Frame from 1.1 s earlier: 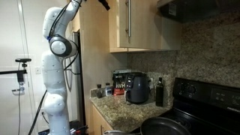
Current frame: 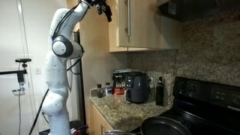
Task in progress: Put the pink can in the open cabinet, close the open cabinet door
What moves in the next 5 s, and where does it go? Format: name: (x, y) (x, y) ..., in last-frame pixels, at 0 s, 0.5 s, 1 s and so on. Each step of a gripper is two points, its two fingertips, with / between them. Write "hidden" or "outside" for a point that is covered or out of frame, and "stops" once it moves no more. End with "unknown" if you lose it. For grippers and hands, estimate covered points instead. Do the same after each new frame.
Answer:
wooden cabinet door with metal handle: (140, 23) (140, 23) (140, 22) (141, 22) (136, 23) (135, 23) (134, 23) (133, 24) (133, 24) (134, 24) (137, 24)
gripper: (102, 14)/(110, 21) (93, 11)/(106, 17) (96, 14)/(113, 18) (97, 15)/(116, 15) (102, 4)/outside (118, 11)/(136, 4) (115, 9)/(126, 5) (110, 13)/(115, 11) (108, 18)/(110, 16) (110, 21)/(112, 19) (120, 29)/(121, 26)

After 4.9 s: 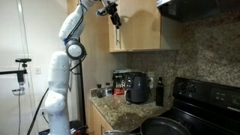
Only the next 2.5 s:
wooden cabinet door with metal handle: (137, 24) (141, 25) (143, 25) stops
gripper: (119, 28)/(120, 25) (123, 31)/(125, 27) (124, 32)/(126, 28) (122, 34)/(126, 31) (123, 35)/(126, 32) (125, 35)/(129, 31)

